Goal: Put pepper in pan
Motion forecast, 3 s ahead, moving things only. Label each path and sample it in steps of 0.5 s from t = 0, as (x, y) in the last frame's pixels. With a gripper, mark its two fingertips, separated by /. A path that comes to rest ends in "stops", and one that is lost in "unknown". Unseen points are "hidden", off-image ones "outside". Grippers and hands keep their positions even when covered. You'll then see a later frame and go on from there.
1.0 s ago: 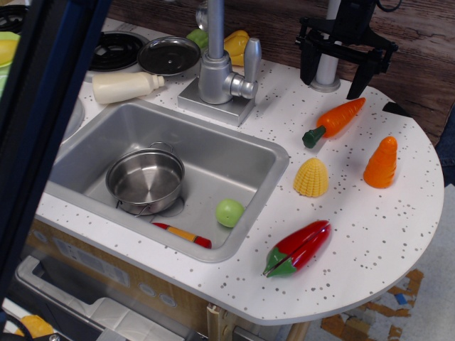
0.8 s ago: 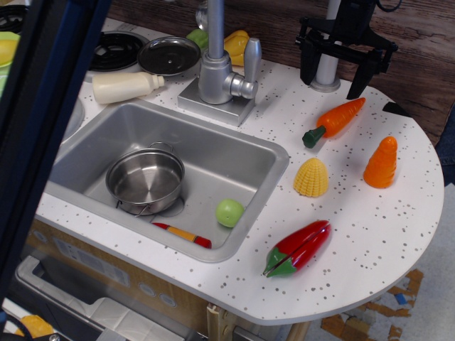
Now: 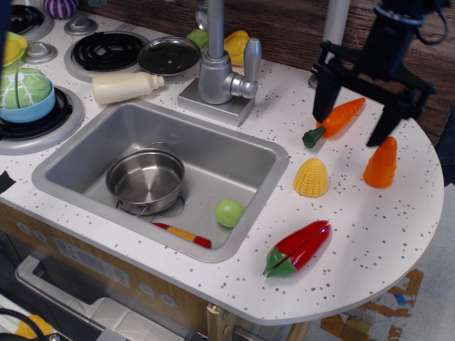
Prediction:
red toy pepper with green stem: (298, 248) (298, 248) (298, 248) (297, 240) (280, 223) (205, 125) (130, 97)
black robot gripper: (319, 121)/(371, 146) (301, 179)/(352, 210) (265, 223)/(314, 258) (263, 246)/(299, 270) (245, 237)/(279, 258) (170, 141)/(201, 159) (102, 107)/(124, 126)

